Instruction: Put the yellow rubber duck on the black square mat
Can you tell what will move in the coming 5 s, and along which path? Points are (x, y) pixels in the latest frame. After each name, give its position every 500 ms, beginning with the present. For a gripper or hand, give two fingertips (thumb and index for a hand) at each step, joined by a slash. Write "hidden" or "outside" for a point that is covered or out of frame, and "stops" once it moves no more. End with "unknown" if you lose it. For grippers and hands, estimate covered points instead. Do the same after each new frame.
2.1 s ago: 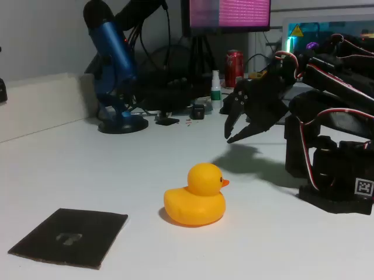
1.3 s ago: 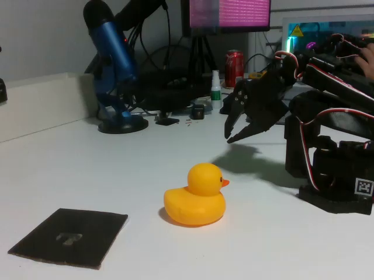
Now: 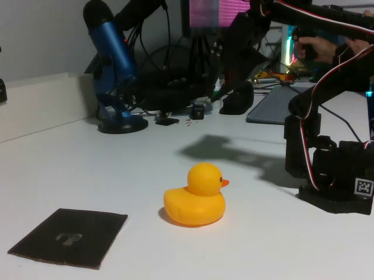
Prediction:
human hand on the left: (300, 40)/(294, 37) (290, 46)/(292, 44) outside outside outside (294, 56)/(290, 54) (294, 57)/(291, 55) (298, 58)/(294, 55) (300, 60)/(296, 55) (300, 62)/(295, 57) outside
human hand on the right: (347, 41)/(349, 36) outside outside (339, 69)/(333, 81) (335, 75)/(330, 88) (333, 77)/(331, 89) (331, 78)/(331, 90) (336, 78)/(332, 90) stops
gripper: (210, 101)/(210, 101) (199, 103)/(198, 103) (203, 122)/(201, 121) (217, 128)/(194, 124) (217, 127)/(188, 123) (224, 132)/(192, 133) (214, 140)/(181, 144) (210, 147)/(178, 154) (211, 152)/(180, 161) (213, 157)/(183, 169) (216, 162)/(187, 176)

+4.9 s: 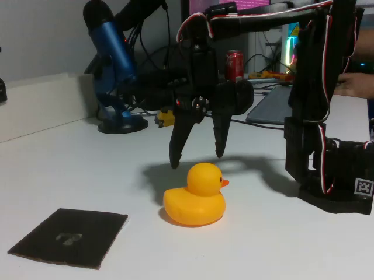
yellow rubber duck: (196, 197) (196, 197) (196, 197) (196, 197) (196, 197) (196, 197) (196, 197) (196, 197) (196, 197) (199, 195) (192, 181)
gripper: (216, 161)/(186, 174) (221, 169)/(192, 184) (228, 174)/(202, 192) (226, 173)/(198, 191) (223, 182)/(194, 202) (224, 182)/(195, 202) (221, 179)/(191, 198) (219, 177)/(188, 195) (219, 178)/(191, 194) (219, 178)/(202, 188) (211, 163)/(193, 169)

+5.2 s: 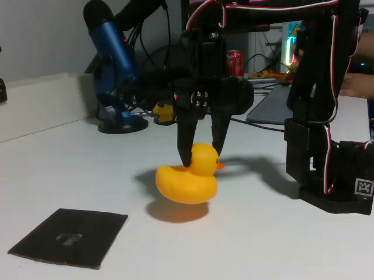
yellow rubber duck: (189, 176) (139, 131) (101, 129) (100, 164) (105, 179) (91, 185) (93, 193) (89, 203) (86, 209) stops
human hand on the left: (300, 53)/(296, 50) (288, 38)/(282, 33) (275, 42)/(270, 39) (268, 54)/(265, 51) outside outside outside outside outside outside (291, 17)/(288, 14)
human hand on the right: (342, 78)/(336, 91) (339, 78)/(334, 91) (333, 78)/(331, 91) (330, 78)/(331, 91) (330, 78)/(331, 91) (330, 79)/(331, 92) (329, 78)/(331, 92) (329, 78)/(331, 92) (331, 78)/(332, 91) (335, 78)/(333, 91) (332, 79)/(331, 91)
gripper: (210, 162)/(192, 168) (165, 116)/(145, 111) (124, 122)/(102, 117) (120, 163)/(98, 162) (125, 160)/(103, 159) (117, 177)/(94, 178) (118, 181)/(94, 182) (118, 181)/(80, 184) (132, 171)/(93, 177) (144, 77)/(116, 66) (169, 41)/(164, 38)

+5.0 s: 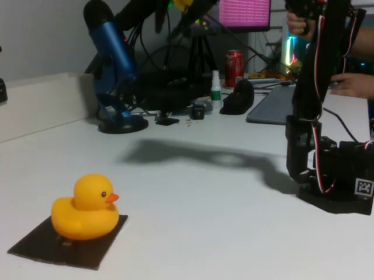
human hand on the left: (290, 16)/(288, 13) (300, 38)/(293, 30) (299, 50)/(293, 43) (297, 61)/(293, 56) (296, 72)/(293, 68) stops
human hand on the right: (331, 78)/(330, 91) (344, 83)/(343, 93) (341, 82)/(343, 90) (336, 80)/(341, 87) (332, 79)/(339, 85) (333, 79)/(339, 85) stops
gripper: (167, 42)/(162, 38) (183, 78)/(178, 74) (195, 122)/(192, 119) (199, 134)/(197, 131) stops

